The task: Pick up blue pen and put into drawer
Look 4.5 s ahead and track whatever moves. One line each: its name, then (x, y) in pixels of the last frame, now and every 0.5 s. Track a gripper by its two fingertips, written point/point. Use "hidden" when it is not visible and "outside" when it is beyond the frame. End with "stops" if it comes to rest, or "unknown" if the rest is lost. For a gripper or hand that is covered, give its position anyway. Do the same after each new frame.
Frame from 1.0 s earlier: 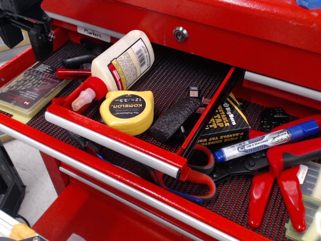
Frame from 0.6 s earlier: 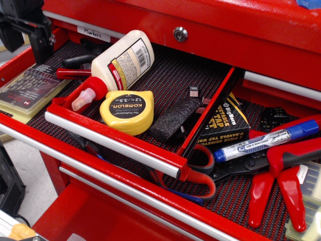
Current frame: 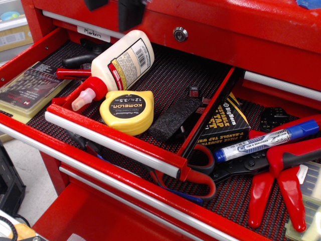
blue and white marker pen: (267, 141) (267, 141) (267, 141) (267, 141) (267, 141) (267, 141) (267, 141) (272, 141) (262, 147) (227, 123)
black robot gripper: (94, 10)/(127, 31) (155, 57)/(186, 85) (217, 105)/(246, 138) (226, 106)/(251, 139) (239, 111)/(264, 145) (246, 130)/(275, 161) (249, 139)/(283, 169) (255, 149)/(278, 167) (243, 150)/(259, 168) (208, 125)/(225, 142)

